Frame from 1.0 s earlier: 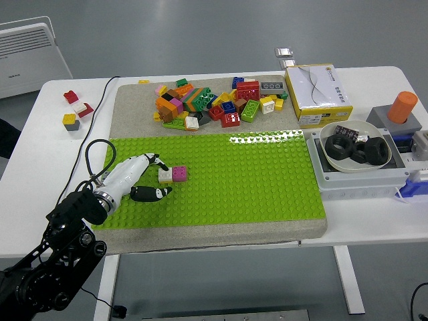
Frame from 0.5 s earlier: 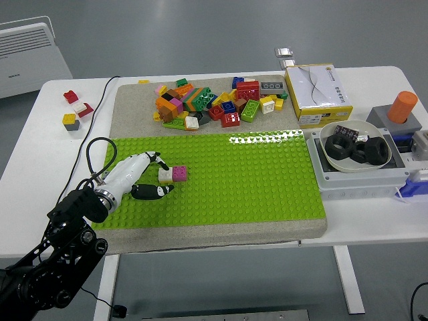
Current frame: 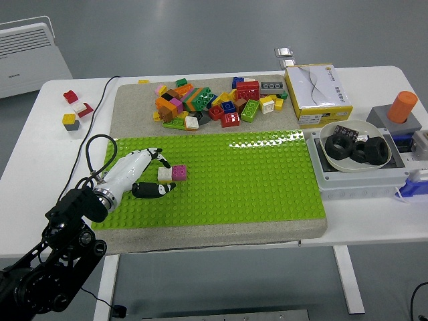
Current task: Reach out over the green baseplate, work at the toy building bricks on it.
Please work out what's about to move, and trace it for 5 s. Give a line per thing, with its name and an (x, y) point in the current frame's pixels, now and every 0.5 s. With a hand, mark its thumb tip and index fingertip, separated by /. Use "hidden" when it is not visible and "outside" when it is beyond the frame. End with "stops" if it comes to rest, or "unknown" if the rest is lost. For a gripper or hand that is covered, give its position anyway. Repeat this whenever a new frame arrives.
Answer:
white and black robot hand: (175, 185)/(170, 167) (173, 188)/(167, 171) (172, 189)/(166, 173) (175, 185)/(168, 170) (175, 184)/(168, 168) (174, 184)/(167, 169) (172, 186)/(165, 171) (173, 186)/(166, 171) (171, 184)/(165, 170) (170, 176)/(165, 160) (163, 183)/(157, 167)

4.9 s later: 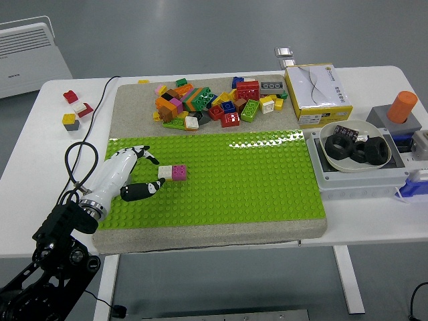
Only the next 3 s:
white and black robot hand: (165, 179)/(158, 164) (156, 199)/(149, 179) (162, 205)/(152, 187) (160, 193)/(149, 173) (151, 182)/(140, 161) (138, 176)/(125, 156) (127, 175)/(121, 158)

